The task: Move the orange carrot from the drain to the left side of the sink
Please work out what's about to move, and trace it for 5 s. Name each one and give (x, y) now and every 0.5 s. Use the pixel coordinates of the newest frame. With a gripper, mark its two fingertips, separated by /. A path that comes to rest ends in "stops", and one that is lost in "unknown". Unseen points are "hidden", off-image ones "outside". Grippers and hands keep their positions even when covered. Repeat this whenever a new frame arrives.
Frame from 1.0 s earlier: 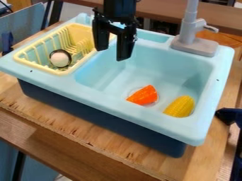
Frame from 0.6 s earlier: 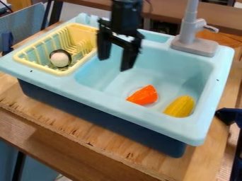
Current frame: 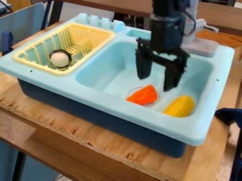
orange toy carrot: (144, 96) (144, 96) (144, 96) (143, 96) (139, 93) (141, 84) (132, 80) (121, 78) (121, 80) (121, 83) (121, 83)
black robot gripper: (144, 77)/(169, 90) (144, 88)/(171, 100) (125, 87)/(150, 101) (125, 89)/(149, 102) (123, 92)/(142, 102) (126, 88)/(140, 95) (117, 85)/(130, 91) (106, 81)/(120, 88) (105, 70)/(124, 81) (104, 58)/(129, 74) (99, 52)/(125, 69)

